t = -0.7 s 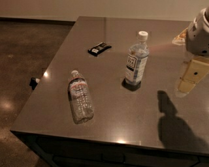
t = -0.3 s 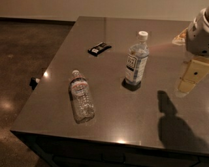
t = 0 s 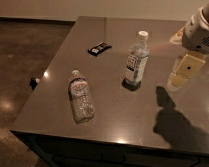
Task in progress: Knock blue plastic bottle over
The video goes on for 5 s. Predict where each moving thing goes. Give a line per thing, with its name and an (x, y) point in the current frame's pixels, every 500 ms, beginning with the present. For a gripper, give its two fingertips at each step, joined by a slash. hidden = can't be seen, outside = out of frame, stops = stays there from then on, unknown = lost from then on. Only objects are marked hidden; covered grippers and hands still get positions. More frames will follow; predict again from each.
blue plastic tea bottle: (137, 61) (137, 61) (137, 61) (137, 61) (139, 58) (142, 54) (145, 50) (147, 45) (143, 46) (138, 49) (137, 59)
robot gripper: (171, 88)/(171, 40) (158, 81)/(167, 38) (146, 75)/(161, 38) (135, 71)/(153, 38) (133, 63)/(149, 38) (136, 54)/(147, 37) (139, 45)/(145, 37) (138, 42)/(144, 34) (133, 45)/(138, 37) (130, 51)/(133, 41) (130, 64)/(131, 54)

